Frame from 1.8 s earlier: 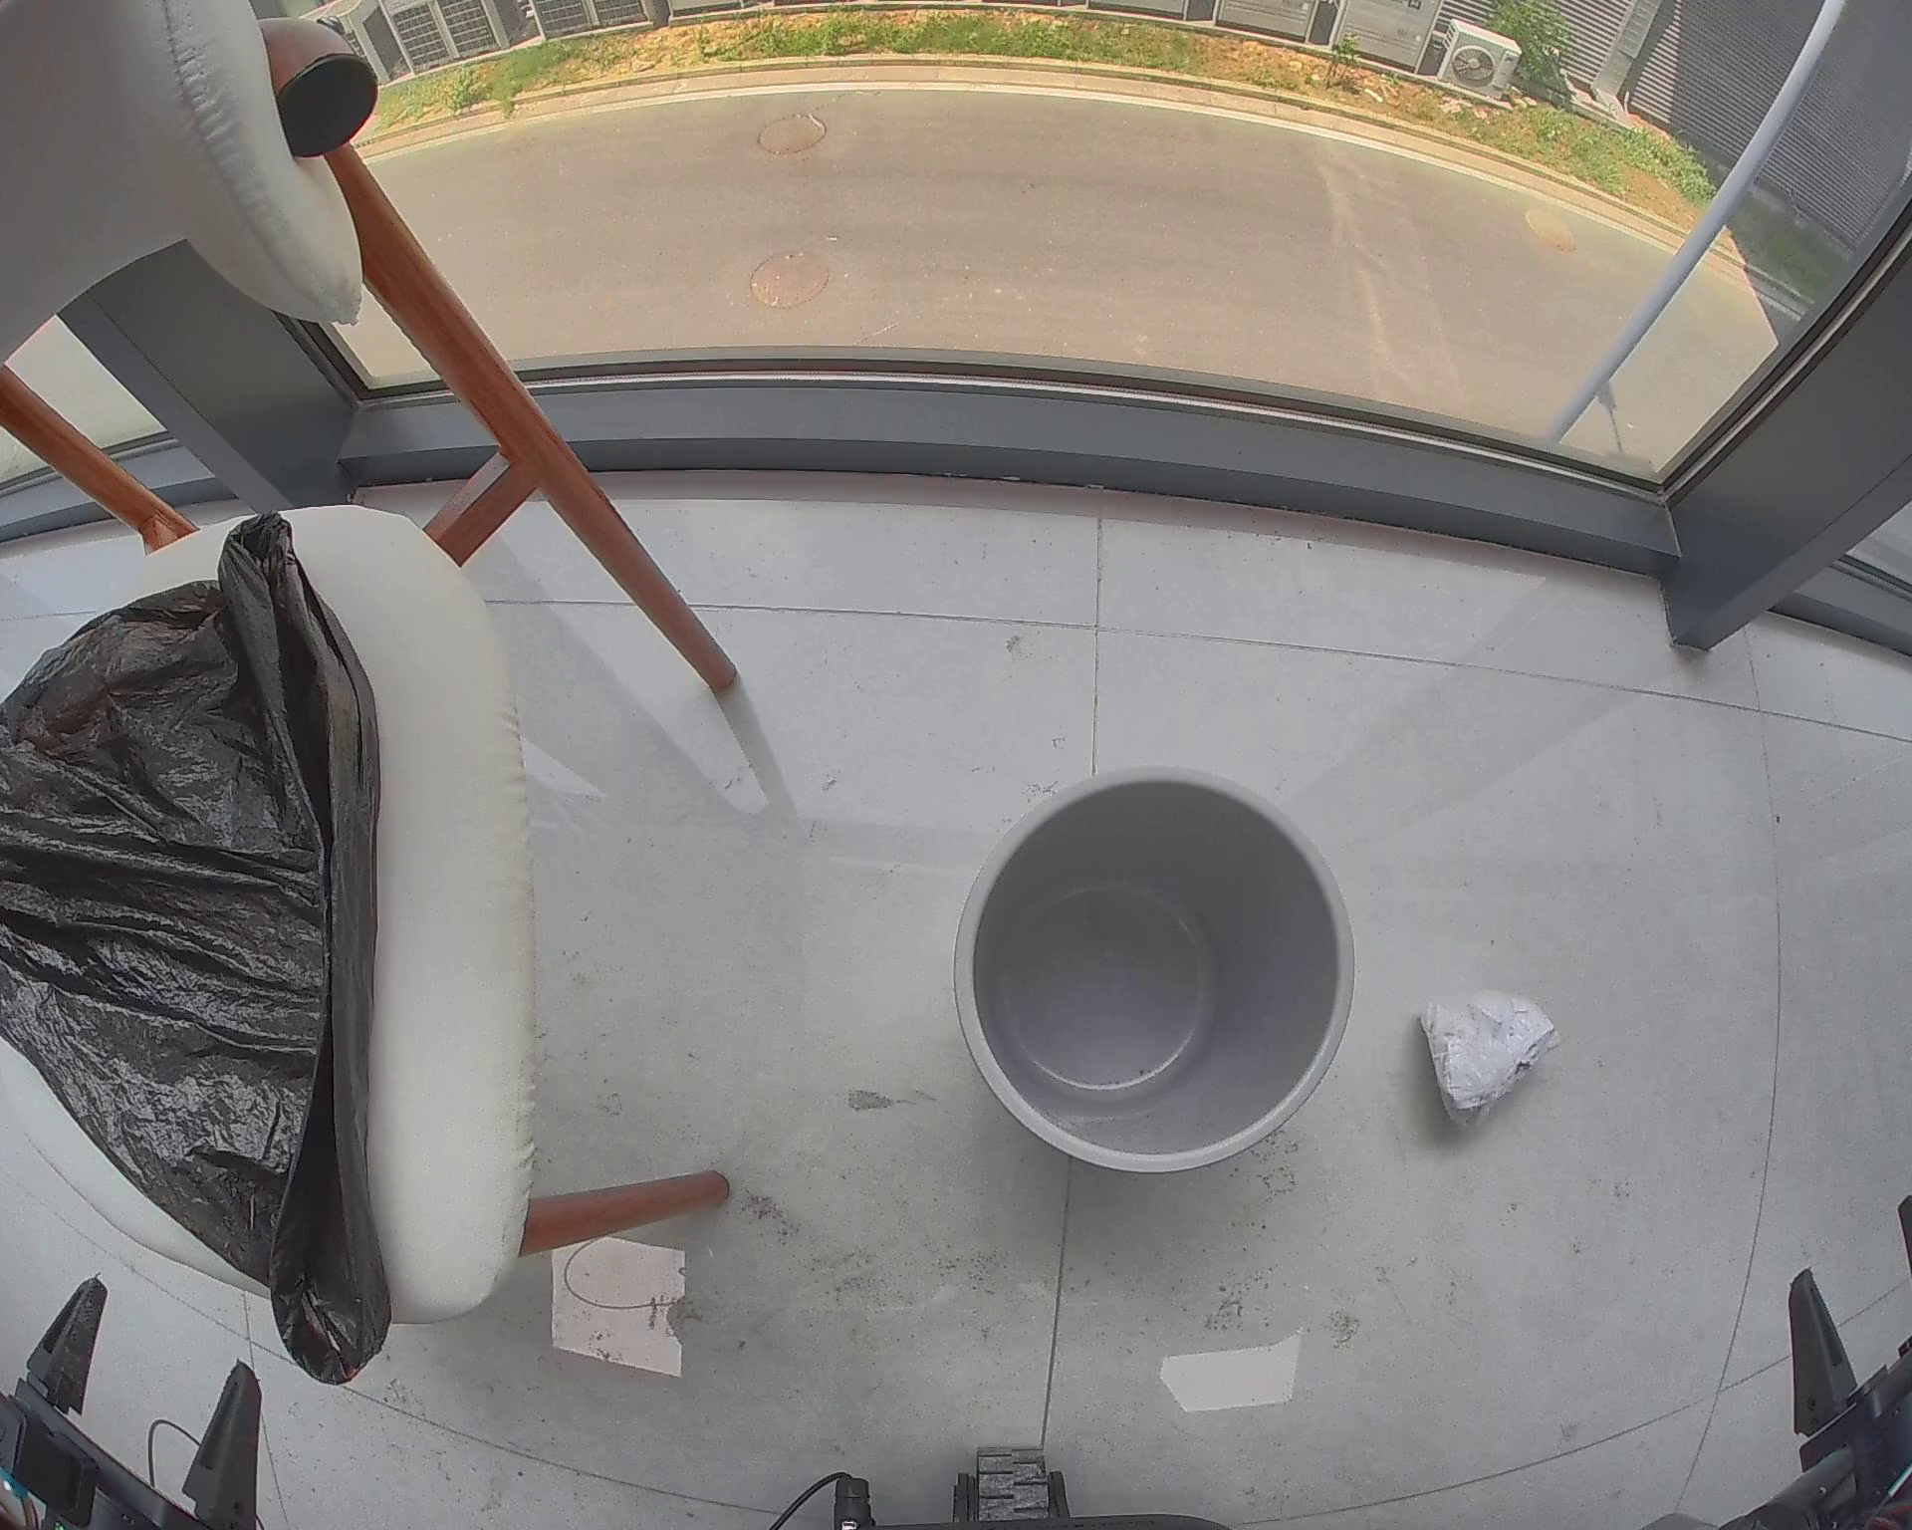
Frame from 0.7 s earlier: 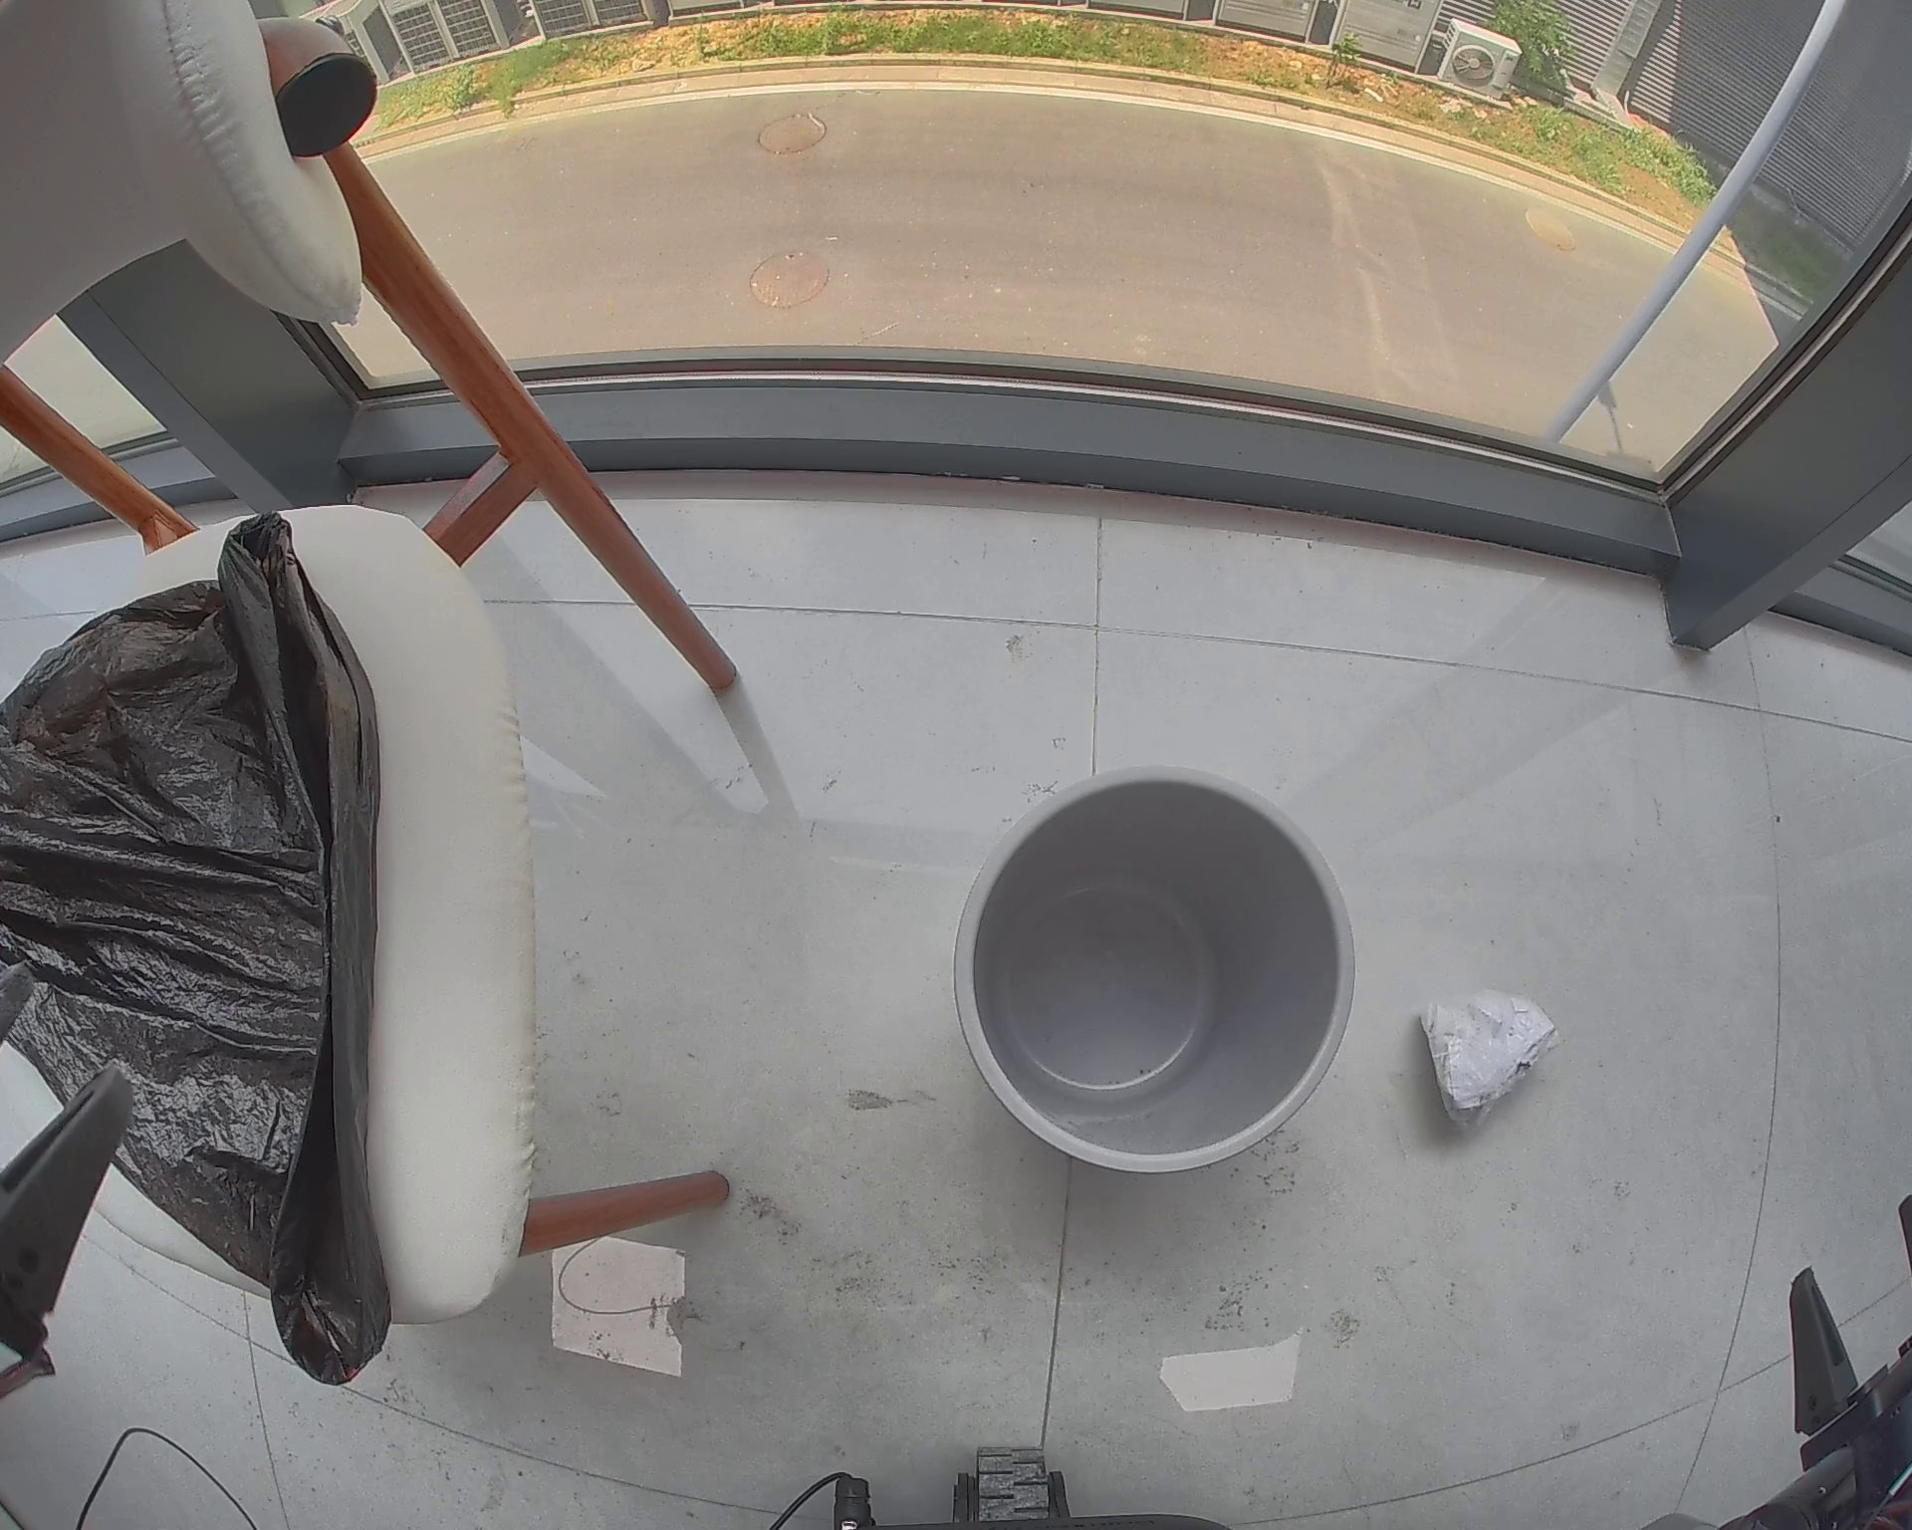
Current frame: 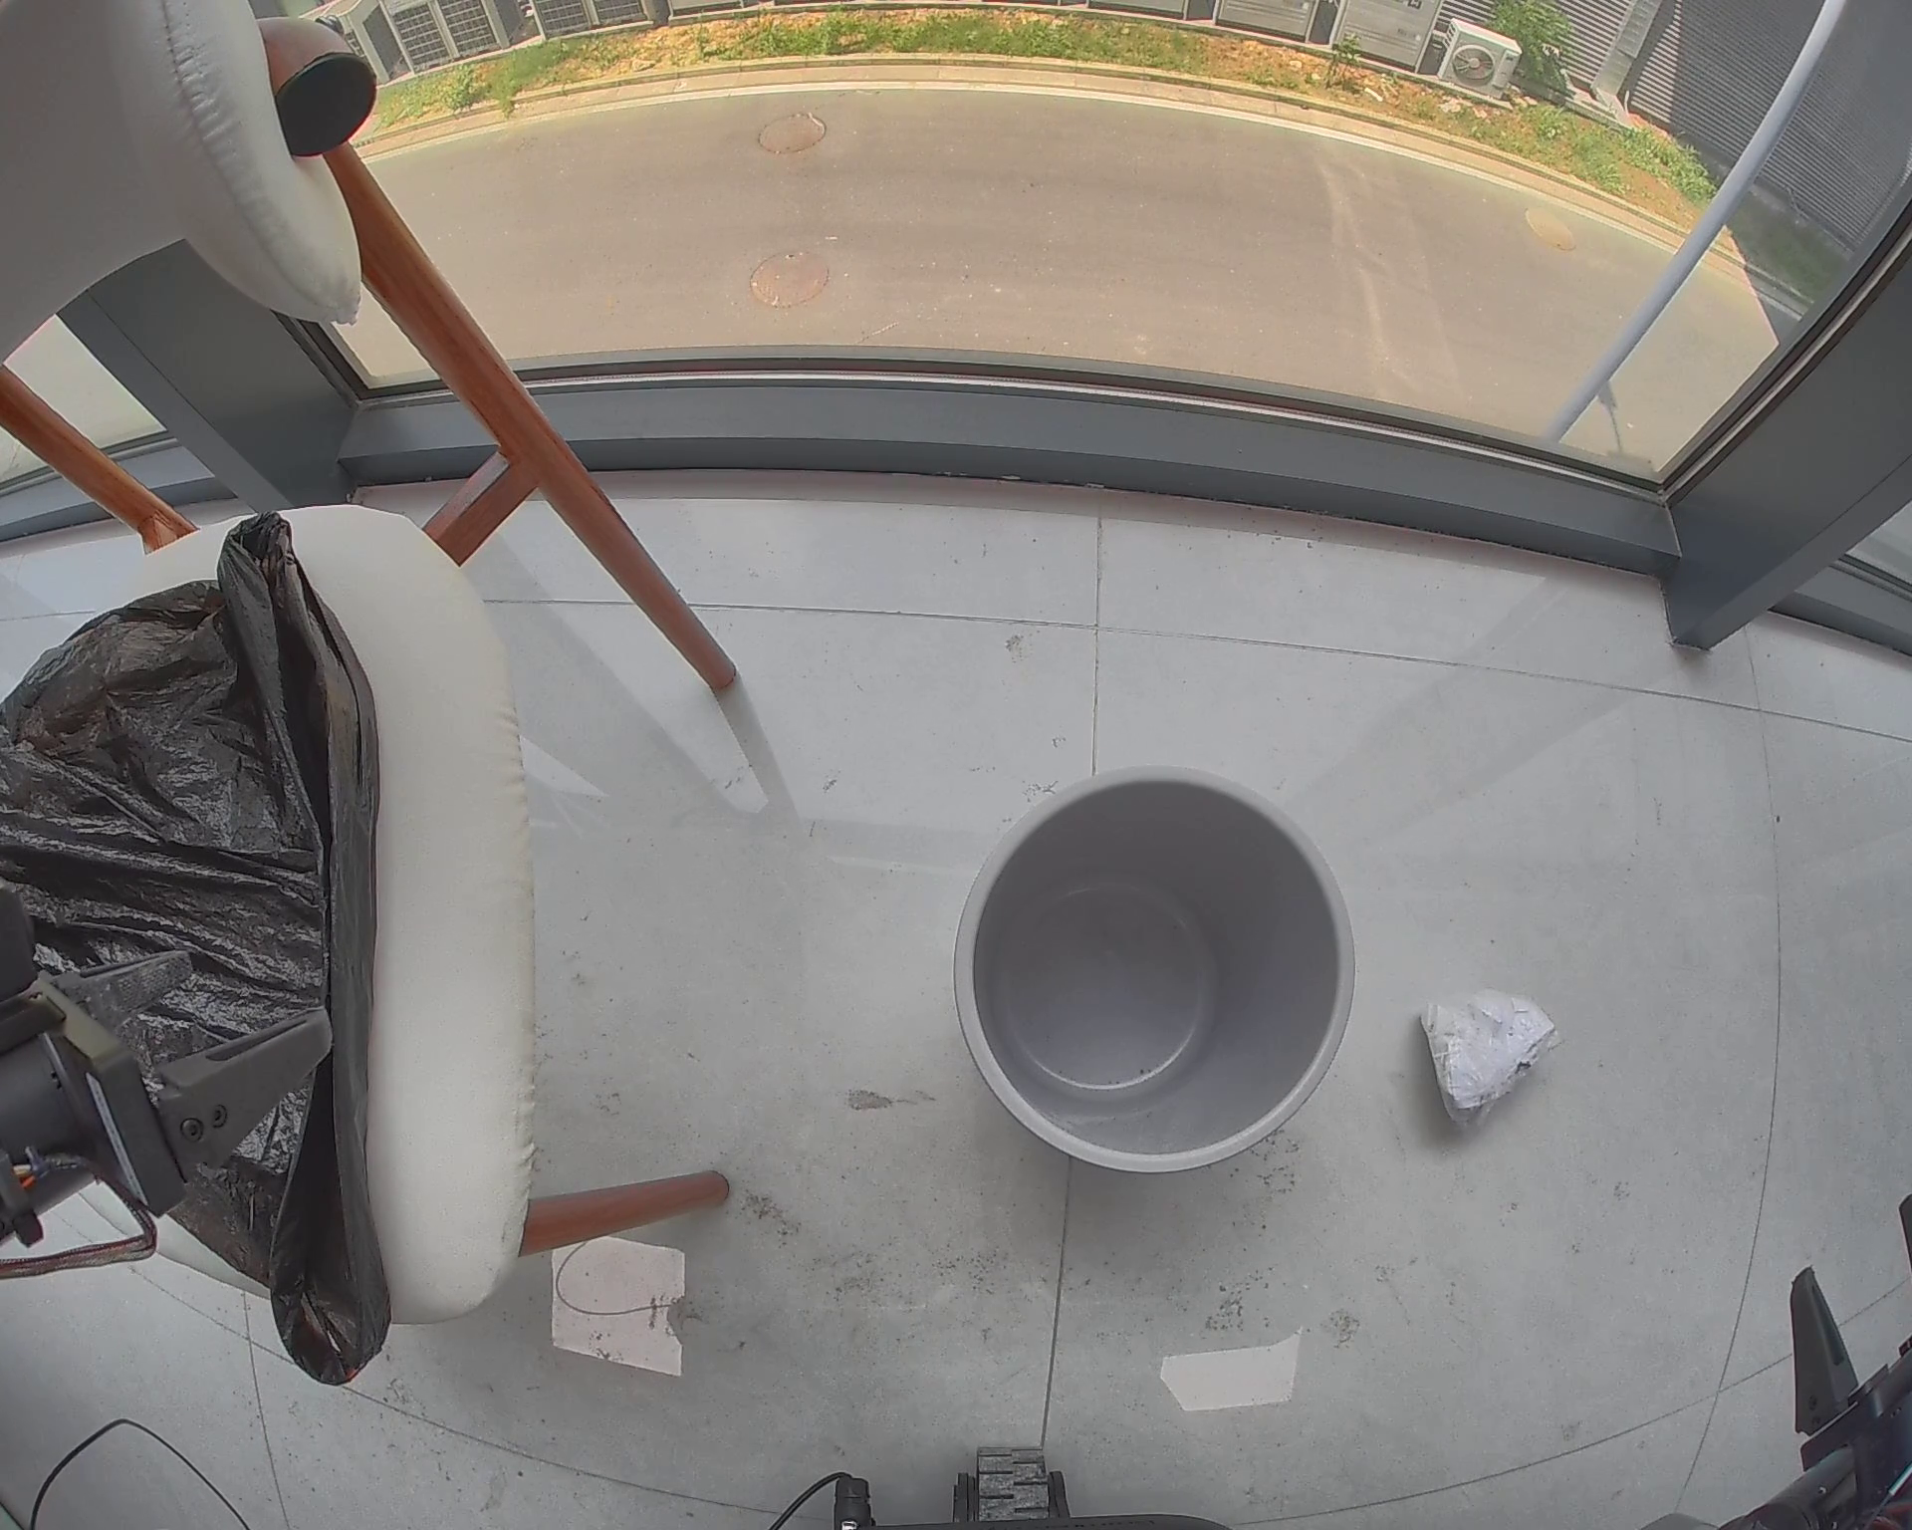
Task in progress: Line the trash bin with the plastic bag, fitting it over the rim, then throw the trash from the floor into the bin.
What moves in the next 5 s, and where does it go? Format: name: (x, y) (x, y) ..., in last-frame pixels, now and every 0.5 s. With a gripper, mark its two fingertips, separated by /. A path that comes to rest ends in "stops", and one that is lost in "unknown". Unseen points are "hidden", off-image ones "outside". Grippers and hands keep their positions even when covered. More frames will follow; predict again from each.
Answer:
black plastic bag: (185, 920) (185, 920) (185, 926) (185, 932) (209, 986) (232, 949) (362, 861) (635, 822) (992, 864) (1129, 968) (1112, 975)
robot's left gripper: (190, 969)/(321, 1026) (246, 855)/(395, 881) (304, 892)/(383, 906) (316, 882)/(324, 883) (294, 868)/(293, 860) (152, 963)/(141, 957) (436, 796)/(436, 798) (875, 1060)/(885, 1068) (1108, 1109)/(1114, 1129) (1235, 1185)/(1240, 1203) (1193, 1184)/(1197, 1200)
robot's right gripper: (1803, 1273)/(1903, 1208) (1803, 1273)/(1903, 1208) (1803, 1274)/(1902, 1209) (1803, 1274)/(1902, 1209) (1802, 1275)/(1901, 1209) (1878, 1203)/outside outside (1705, 693)/(1744, 760) (1451, 706)/(1556, 765) (1567, 628)/(1663, 718) (1668, 642)/(1740, 734)

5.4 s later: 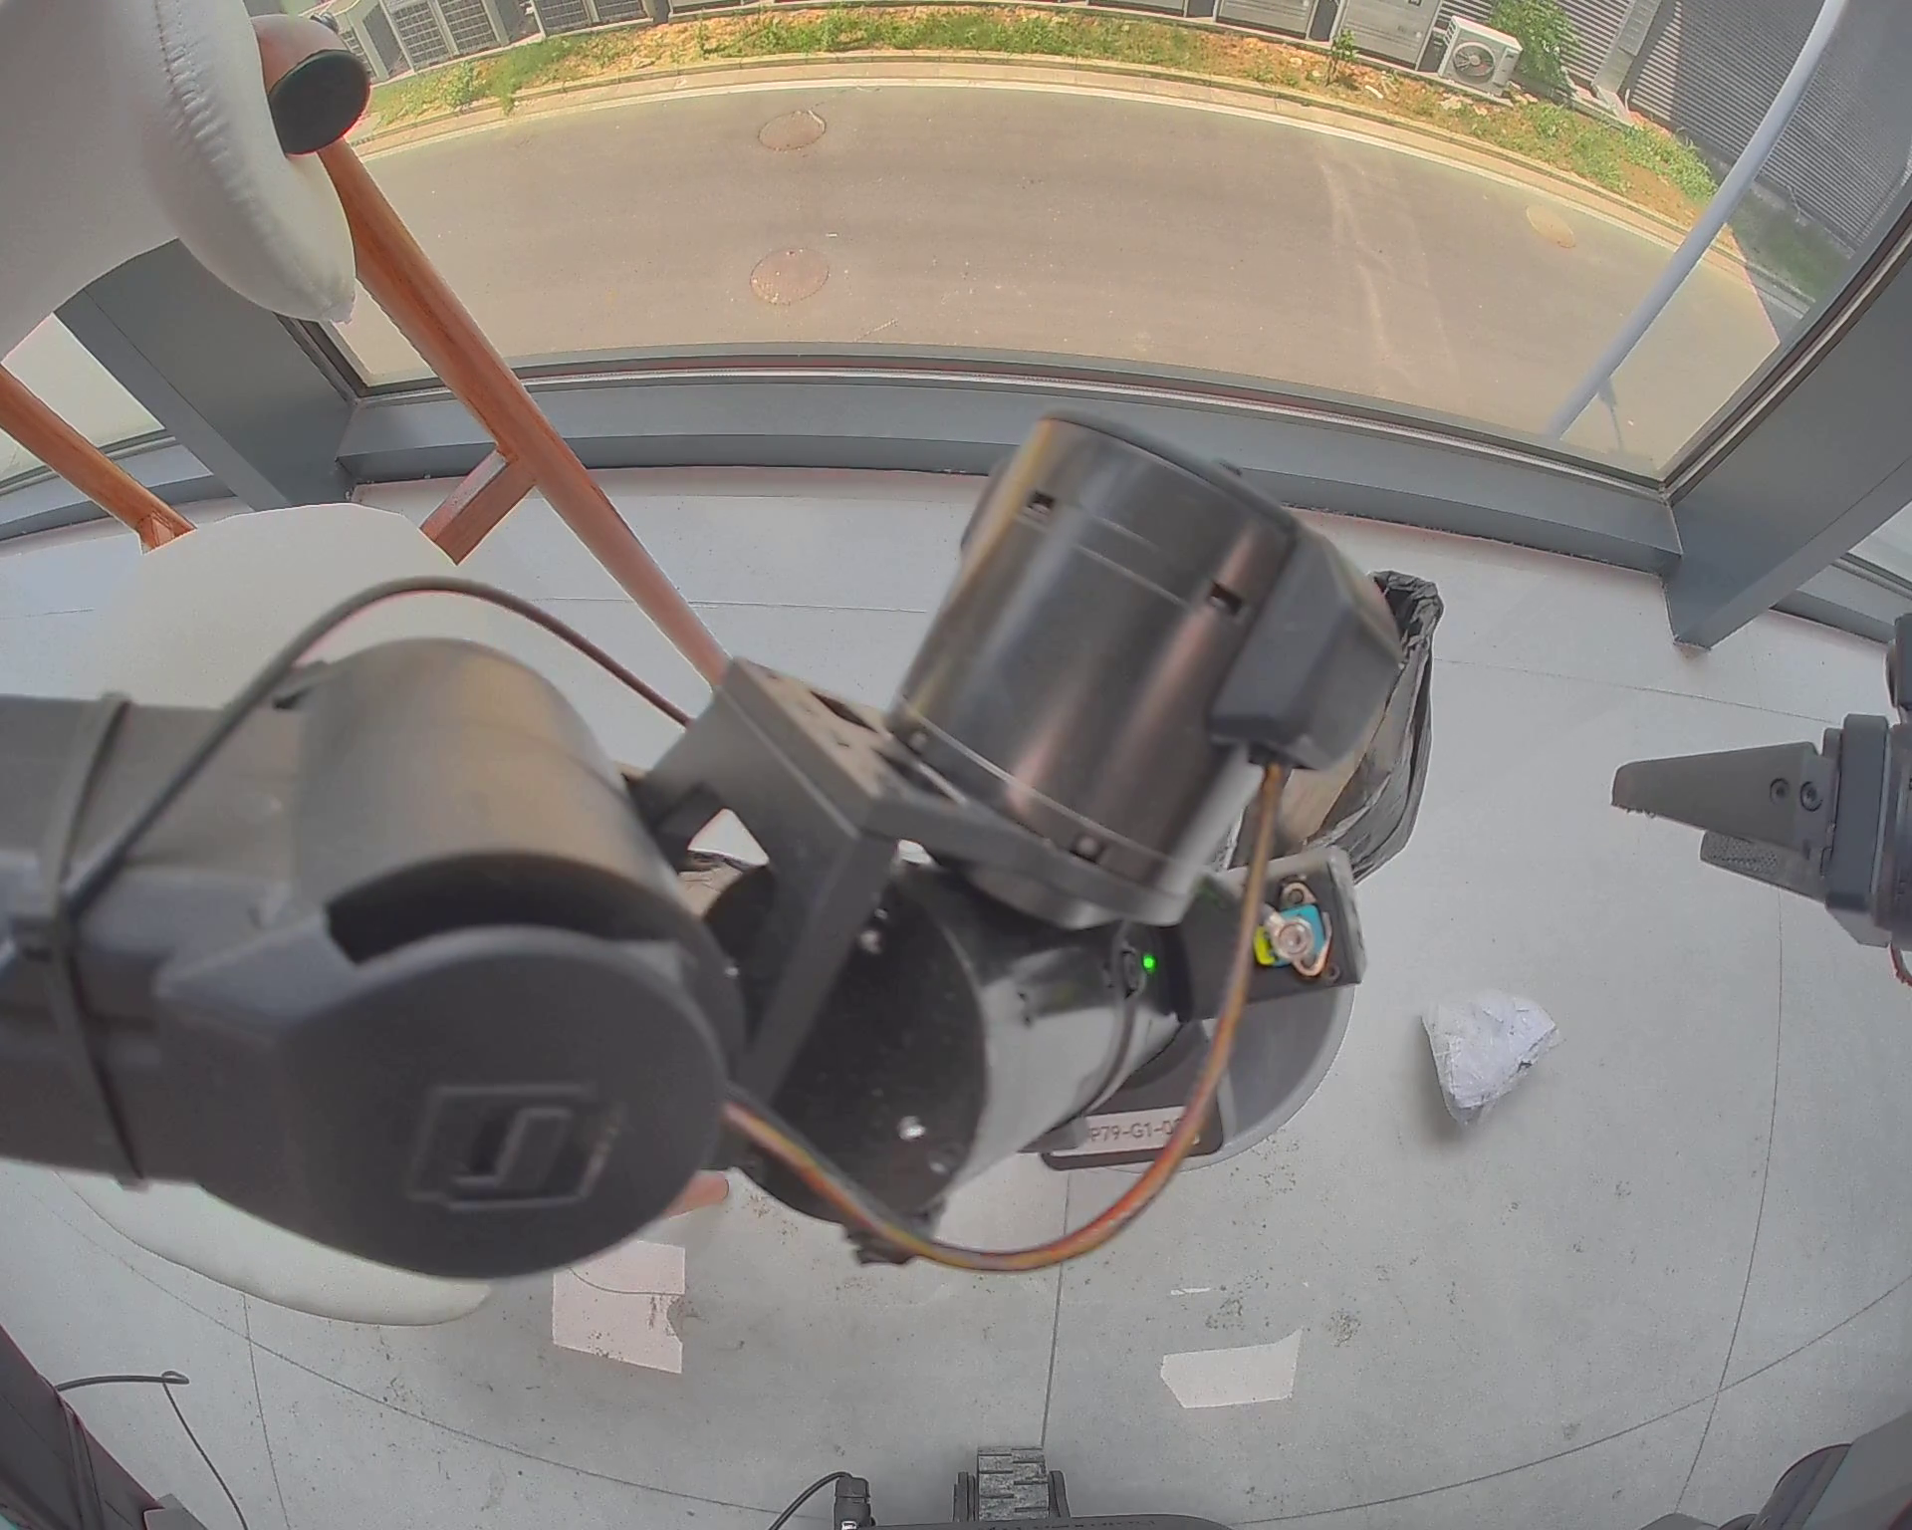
black plastic bag: (1120, 882) (1135, 971) (1139, 971) (1147, 971) (1171, 975) (1184, 983) (1192, 986) stops
robot's left gripper: (1185, 929)/(1188, 944) (1239, 1001)/(1241, 1015) (1227, 1022)/(1229, 1035) (1235, 1021)/(1239, 1034) (1251, 1037)/(1256, 1048) (1218, 1041)/(1275, 1152) (1206, 988)/(1333, 1113) (1214, 949)/(1355, 1046) (1223, 976)/(1384, 1066) (1163, 927)/(1332, 1002) (1146, 971)/(1304, 1042)
robot's right gripper: (1619, 795)/(1707, 850) (1455, 867)/(1580, 901) (1358, 898)/(1495, 923) (1382, 905)/(1389, 906) (1348, 892)/(1355, 892) (1357, 947)/(1363, 947) (1378, 971)/(1384, 970) (1378, 964)/(1384, 964) (1383, 954)/(1389, 954) (1379, 950)/(1385, 950) (1375, 931)/(1380, 931)

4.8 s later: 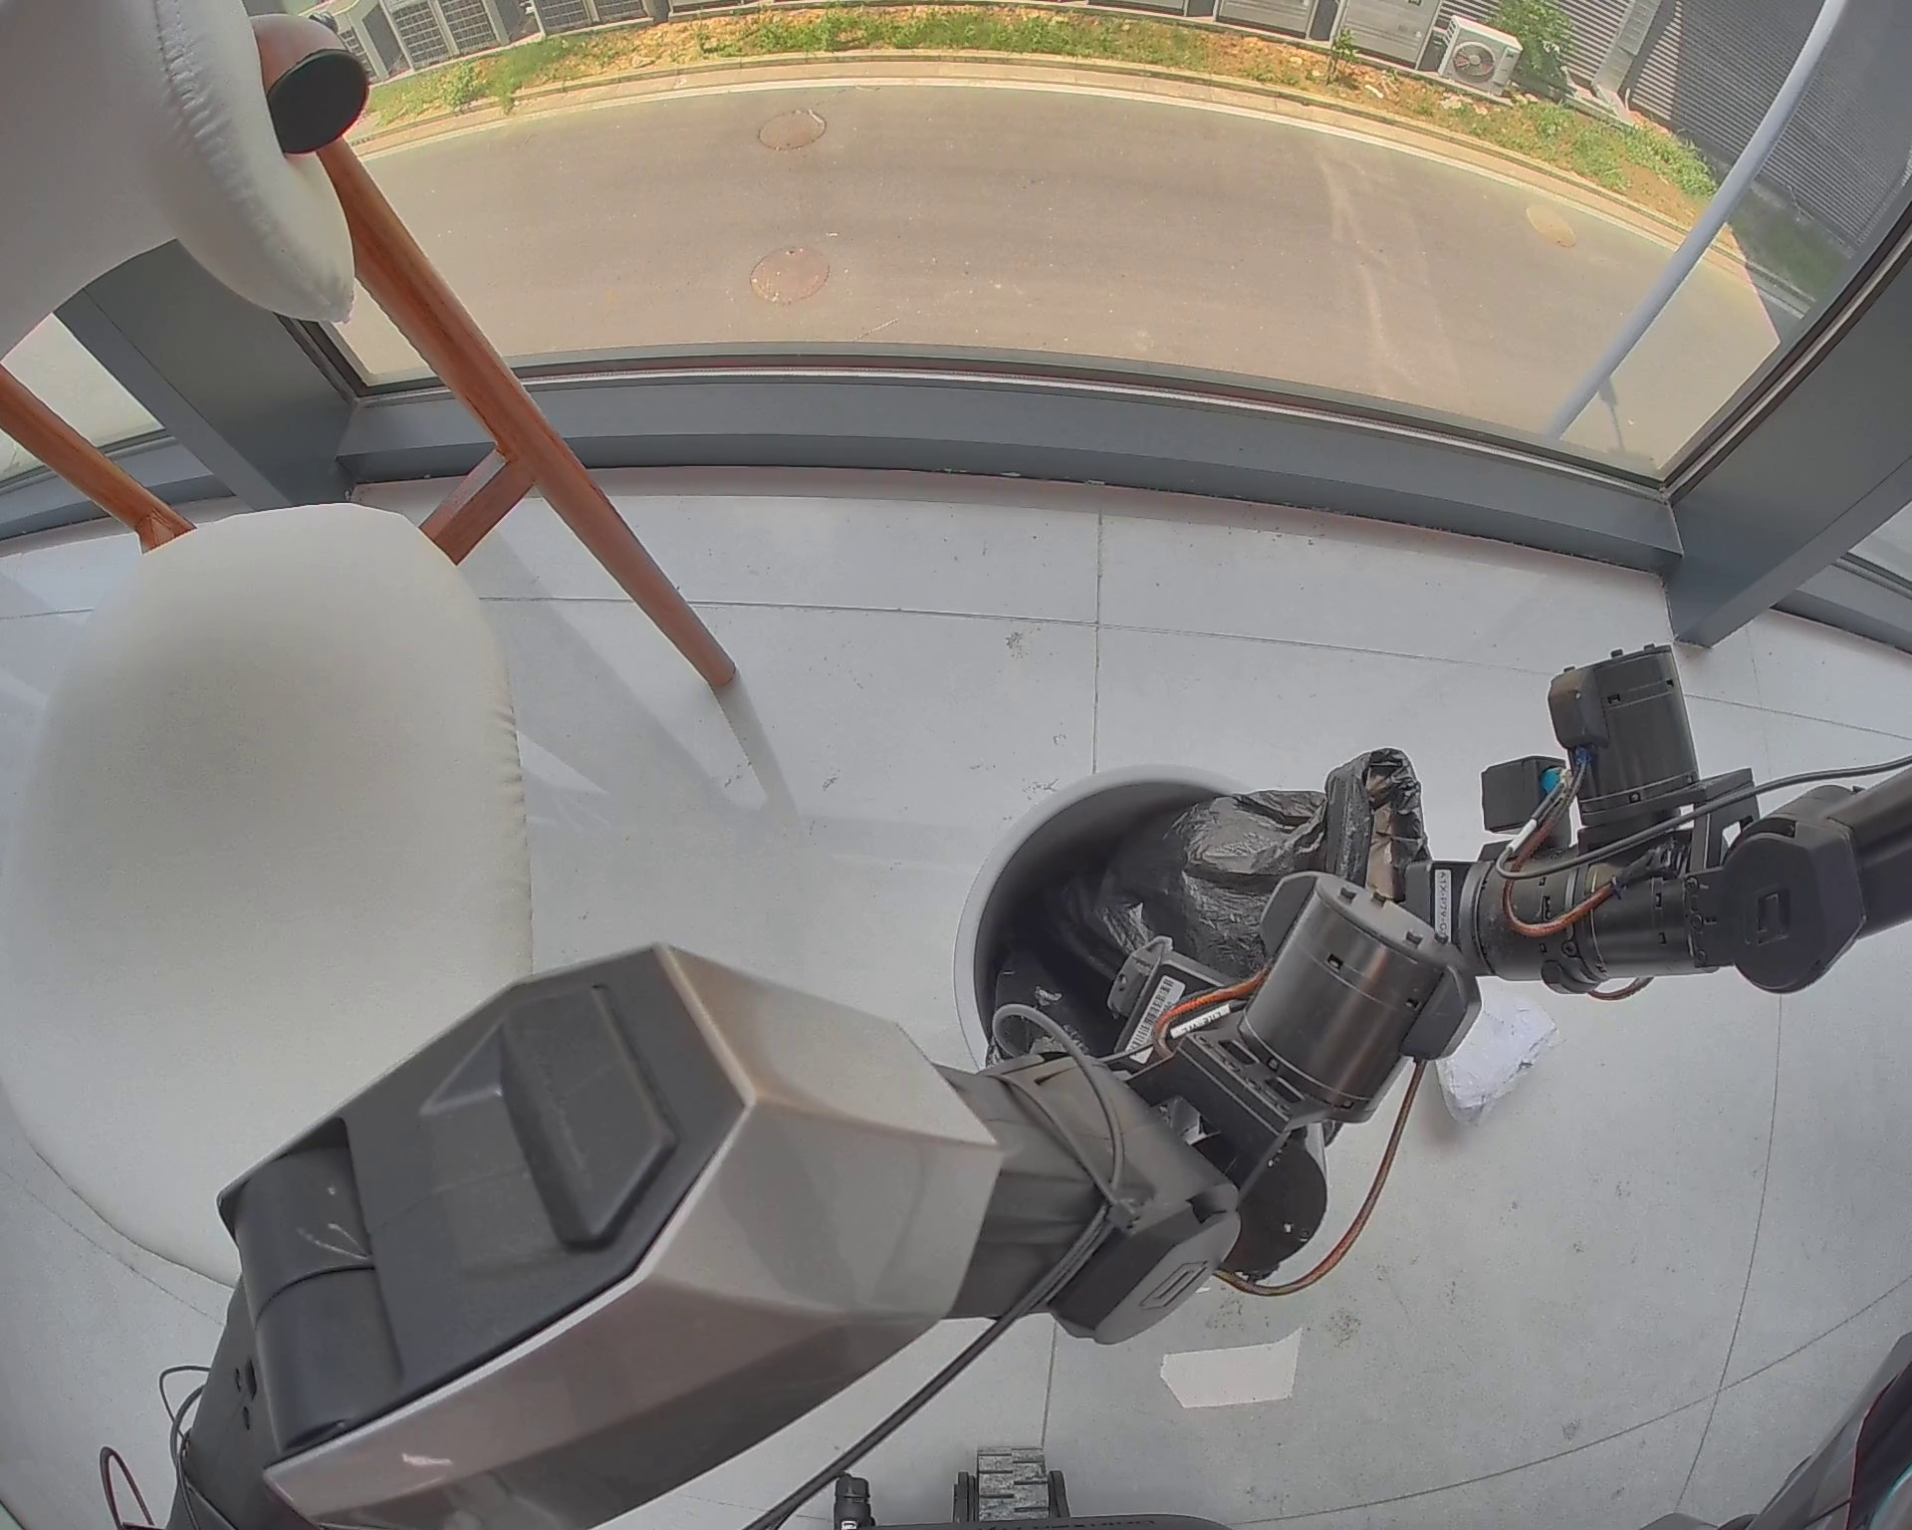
black plastic bag: (1195, 974) (1199, 974) (1203, 974) (1193, 956) (1180, 934) (1170, 925) (1161, 928) (1154, 939) stops
robot's left gripper: (1165, 953)/(1326, 1025) (1199, 1000)/(1251, 1023) (1166, 939)/(1174, 943) (1052, 784)/(1060, 789) (1021, 735)/(1029, 739) (1050, 735)/(1058, 739) (998, 731)/(1005, 735) (971, 756)/(981, 761) (881, 766)/(1036, 842) (917, 894)/(1040, 945) (923, 923)/(930, 926)
robot's right gripper: (1373, 931)/(1379, 931) (1376, 931)/(1382, 931) (1370, 910)/(1375, 910) (1389, 868)/(1394, 868) (1391, 811)/(1396, 811) (1324, 807)/(1396, 803) (1375, 909)/(1476, 887) (1452, 940)/(1548, 919) (1467, 974)/(1562, 950) (1472, 1008)/(1567, 978) (1472, 1030)/(1568, 998)

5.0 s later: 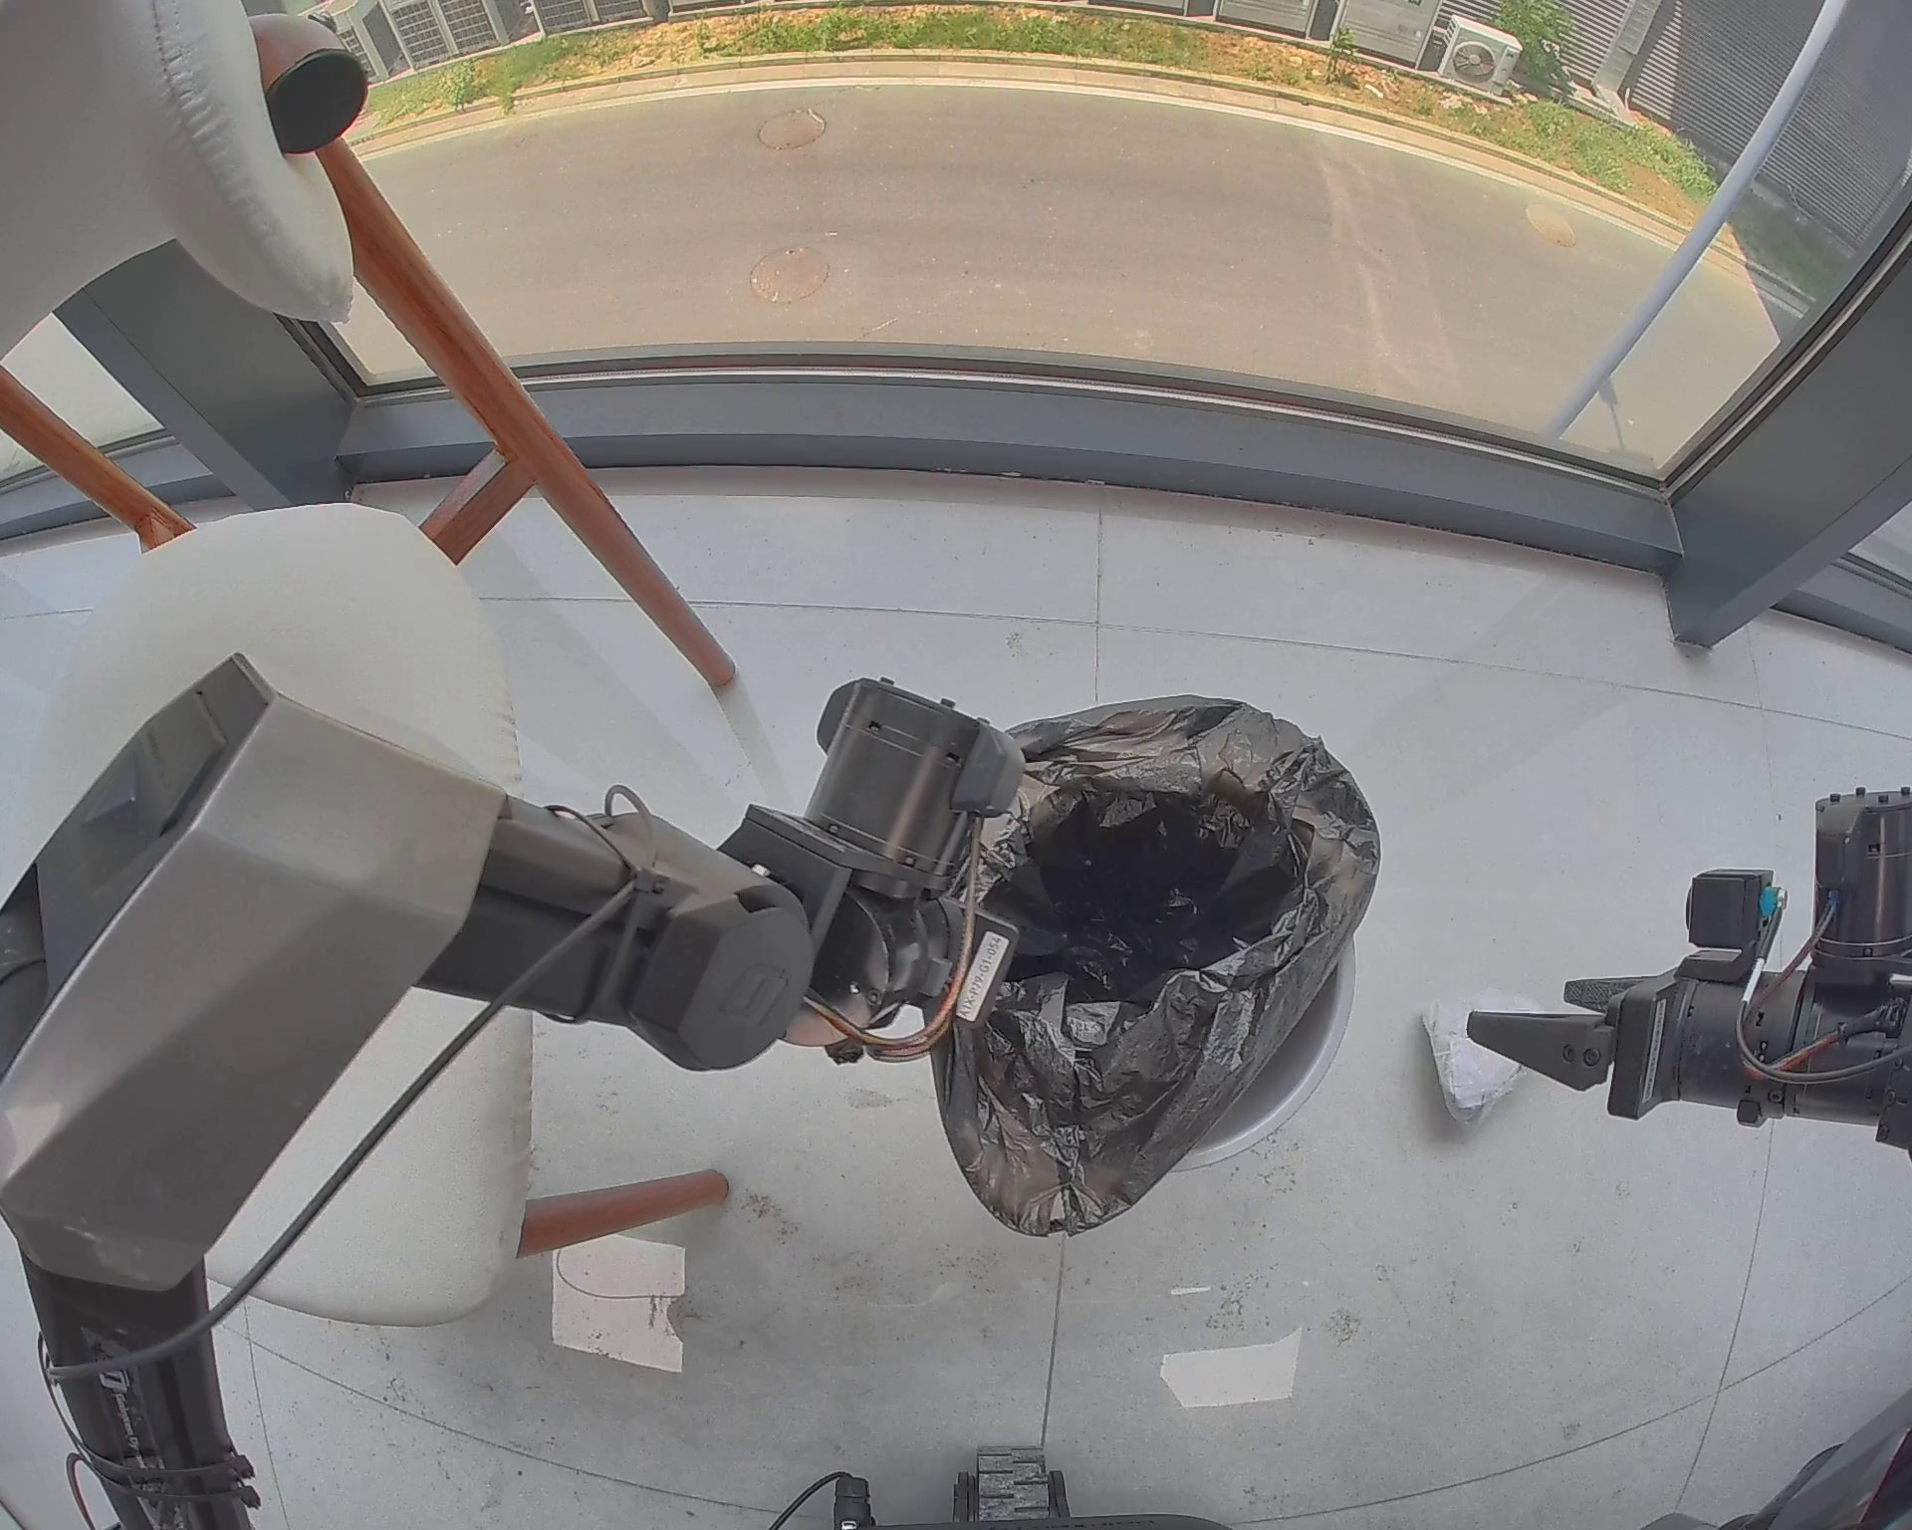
robot's left gripper: (923, 923)/(930, 926) (902, 906)/(910, 909) (930, 915)/(938, 918) (936, 915)/(943, 918) (929, 922)/(936, 925) (923, 936)/(931, 939) (862, 935)/(949, 974) (737, 915)/(899, 978) (755, 835)/(924, 880) (836, 765)/(1062, 800) (600, 597)/(875, 577)
robot's right gripper: (1472, 1030)/(1568, 998) (1386, 1008)/(1493, 982) (1251, 967)/(1381, 948) (1257, 955)/(1313, 946) (1360, 941)/(1365, 940) (1376, 1003)/(1448, 989) (1492, 967)/(1600, 970) (1562, 942)/(1658, 954) (1565, 961)/(1660, 970) (1555, 989)/(1645, 1006) (1510, 1020)/(1593, 1045)

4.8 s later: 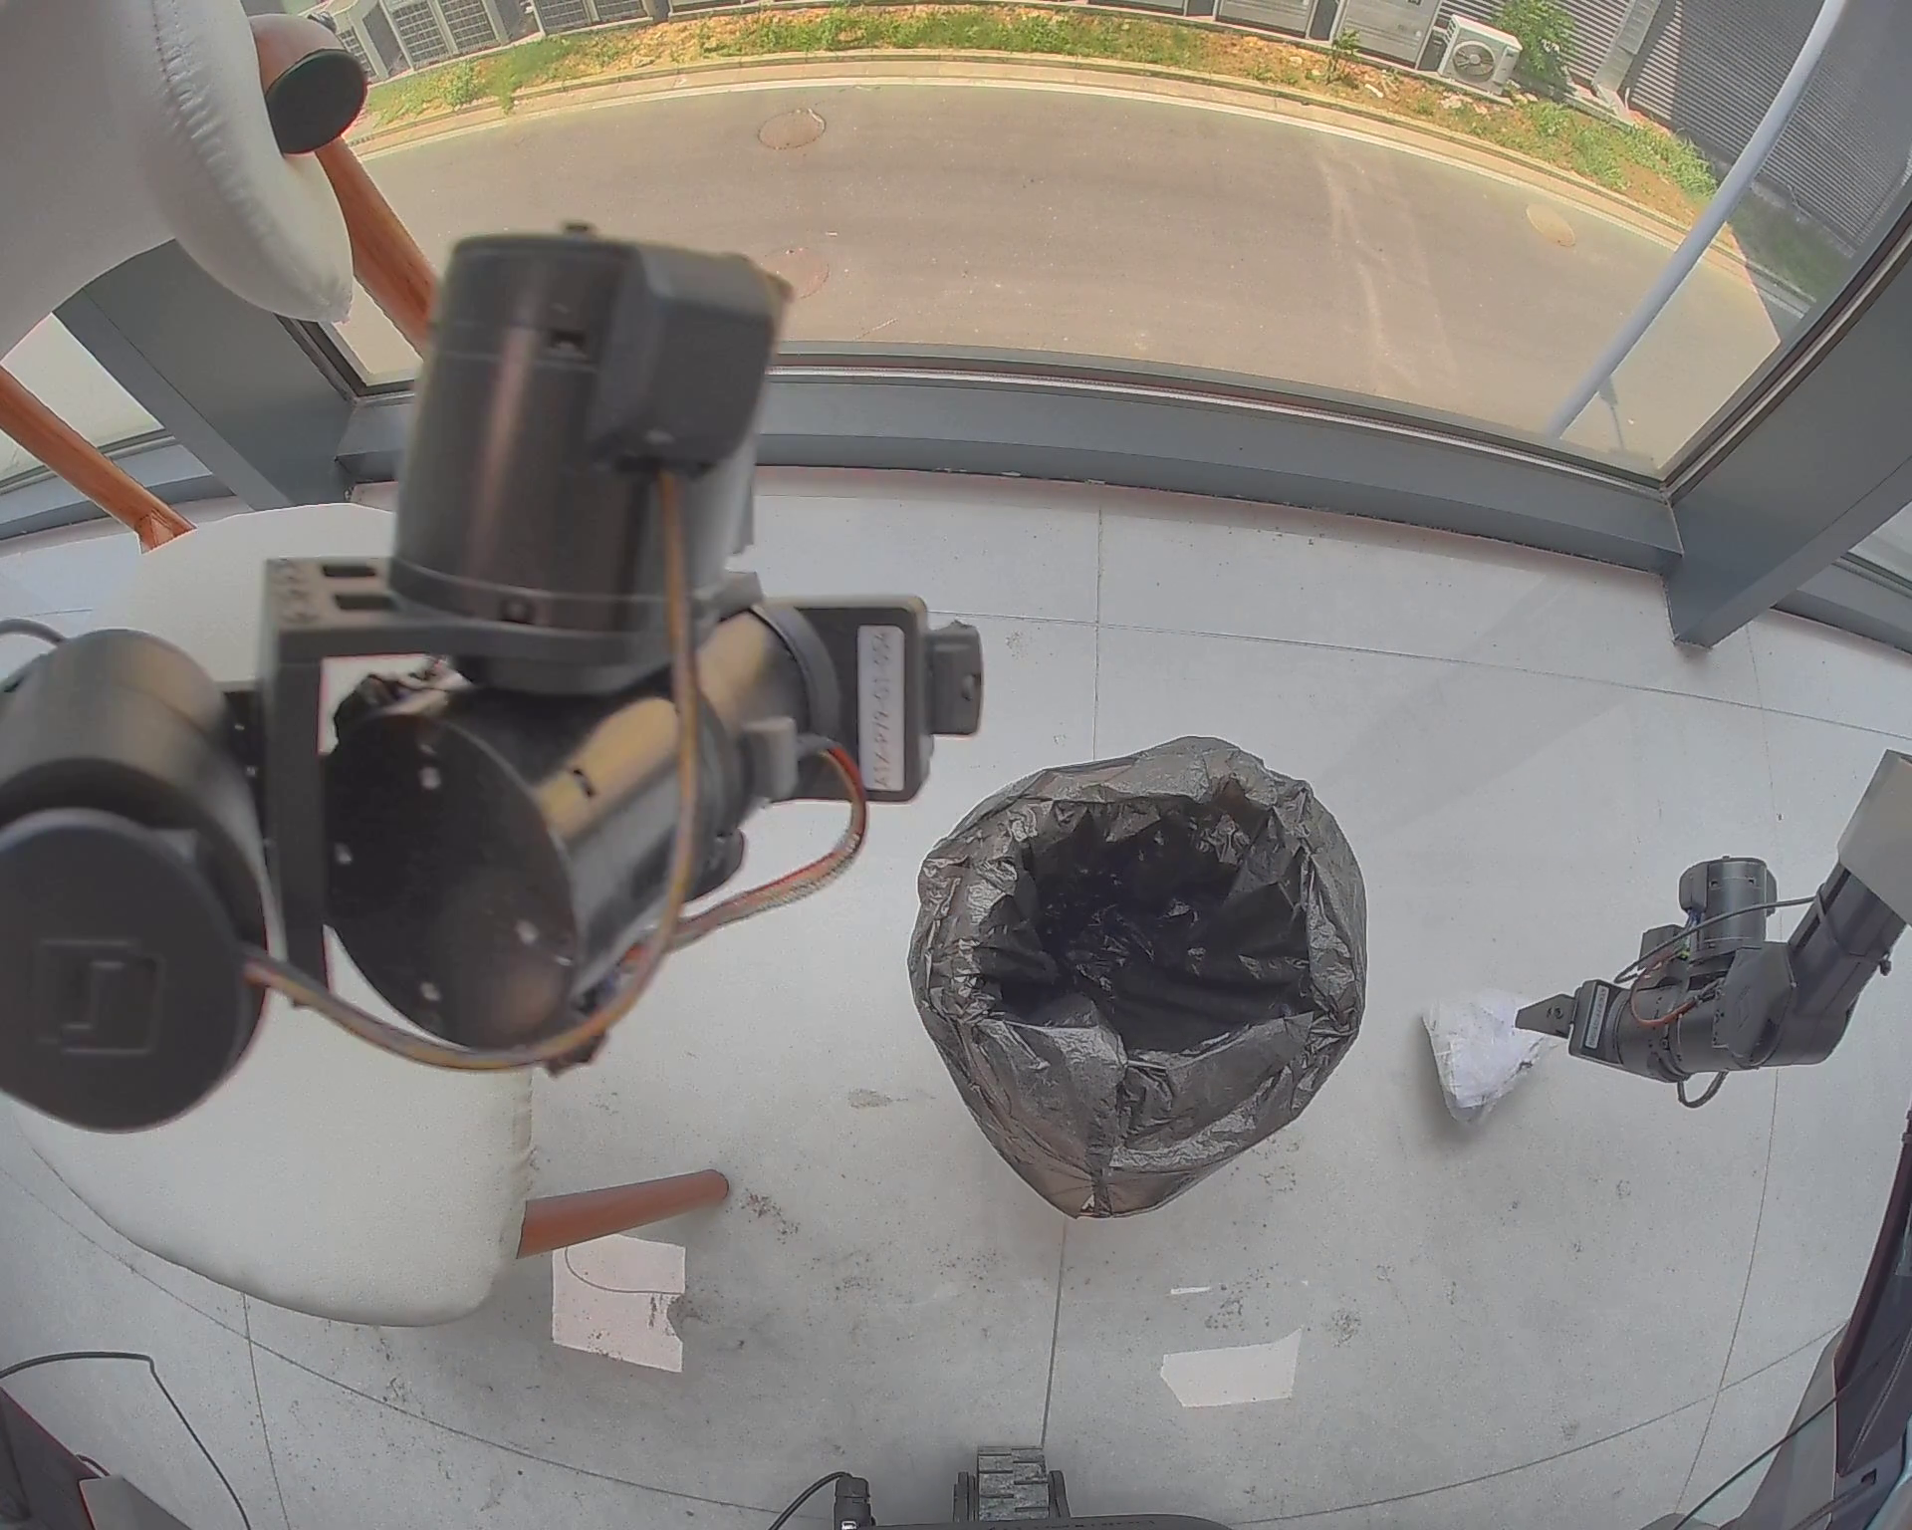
crumpled white paper: (1485, 1052) (1485, 1052) (1485, 1052) (1480, 1052) (1472, 1045) (1458, 1022) (1488, 855) (1318, 798) (1205, 881) (1114, 947) (1114, 947)
robot's left gripper: (675, 640)/(943, 638) (514, 554)/(791, 513) (424, 525)/(698, 468) (409, 518)/(682, 462) (408, 519)/(681, 464) (410, 519)/(683, 464) (396, 512)/(668, 452) (351, 519)/(620, 453) (387, 508)/(694, 446) (175, 544)/(422, 450) outside
robot's right gripper: (1523, 1029)/(1607, 1056) (1492, 1031)/(1574, 1054) (1474, 1034)/(1548, 1082) (1465, 1009)/(1533, 1071) (1448, 983)/(1519, 1046) (1486, 1015)/(1492, 1020) (1513, 846)/(1519, 854) (1344, 775)/(1352, 786) (1277, 767)/(1355, 862) (1441, 730)/(1529, 857) (1766, 1002)/(1816, 987)

